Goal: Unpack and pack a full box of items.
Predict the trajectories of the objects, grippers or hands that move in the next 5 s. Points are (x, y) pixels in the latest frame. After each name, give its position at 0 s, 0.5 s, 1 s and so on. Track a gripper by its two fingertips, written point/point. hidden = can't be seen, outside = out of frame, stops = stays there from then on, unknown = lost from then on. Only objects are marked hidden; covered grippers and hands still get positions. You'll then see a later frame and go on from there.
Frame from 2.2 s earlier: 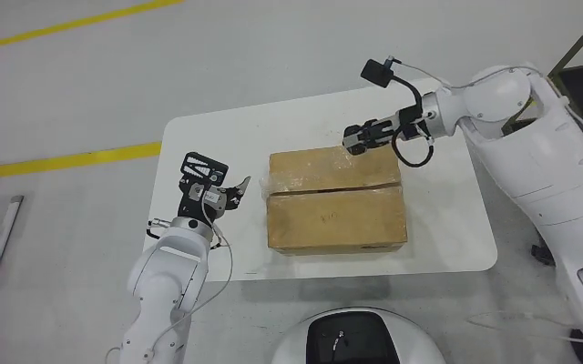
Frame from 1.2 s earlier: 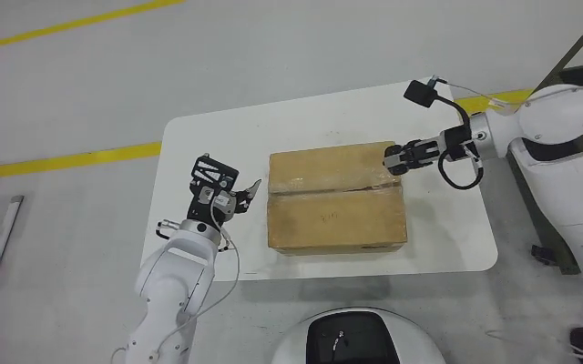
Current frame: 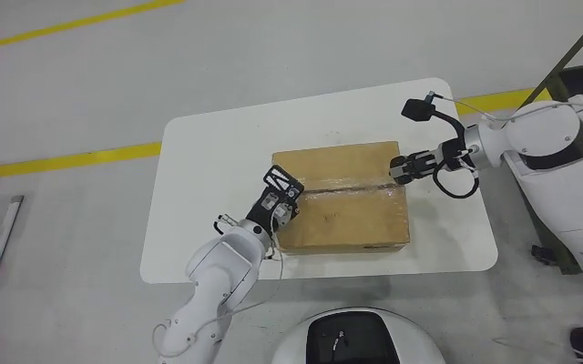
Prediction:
robot's left gripper: (296, 183)/(296, 183) (298, 184)/(299, 185) (297, 187)/(297, 187) (298, 186)/(300, 188) (270, 164)/(317, 199) (211, 157)/(271, 186) (175, 168)/(239, 192) (175, 168)/(239, 192) (155, 165)/(222, 186) stops
robot's right gripper: (389, 175)/(389, 175) (388, 176)/(388, 176) (389, 177)/(390, 177) (392, 165)/(406, 163) (398, 127)/(399, 127) (362, 138)/(362, 138) (323, 154)/(324, 153) (314, 172)/(315, 172) (290, 195)/(290, 195) (300, 196)/(300, 196) (343, 192)/(343, 192)

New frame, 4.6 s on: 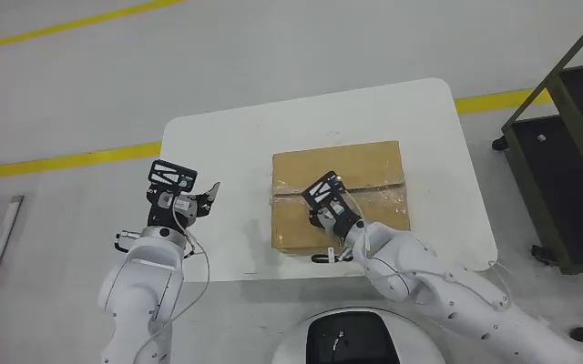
cardboard box: (340, 197) (340, 197) (340, 197) (340, 197) (340, 197) (340, 197) (349, 198) (355, 198) stops
clear tape strip: (339, 193) (339, 193) (339, 193) (339, 193) (339, 194) (339, 195) (347, 194) (353, 194) stops
robot's left gripper: (155, 166)/(222, 186) (155, 166)/(222, 186) (155, 166)/(222, 186) (155, 166)/(222, 186) (155, 166)/(222, 186) (155, 166)/(222, 186) (155, 166)/(222, 186) (155, 166)/(222, 186) (135, 168)/(205, 184) stops
robot's right gripper: (307, 195)/(307, 194) (354, 190)/(355, 190) (336, 173)/(336, 173) (281, 185)/(281, 184) (314, 176)/(315, 176) (344, 183)/(344, 182) (384, 183)/(385, 183) (401, 163)/(402, 163) (288, 191)/(288, 190) (329, 198)/(329, 197) (414, 168)/(415, 167)

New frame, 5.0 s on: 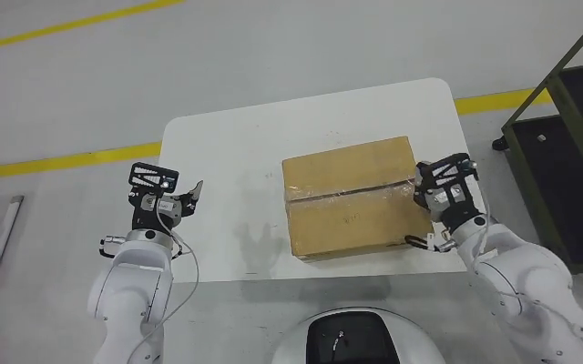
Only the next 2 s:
cardboard box: (355, 198) (355, 198) (347, 196) stops
robot's left gripper: (135, 168)/(205, 184) (144, 172)/(213, 188) (160, 192)/(225, 204) (169, 196)/(234, 207) (169, 196)/(234, 207)
robot's right gripper: (414, 168)/(415, 167) (455, 199)/(456, 199) (423, 189)/(424, 189) (449, 150)/(458, 146) (423, 171)/(497, 138)

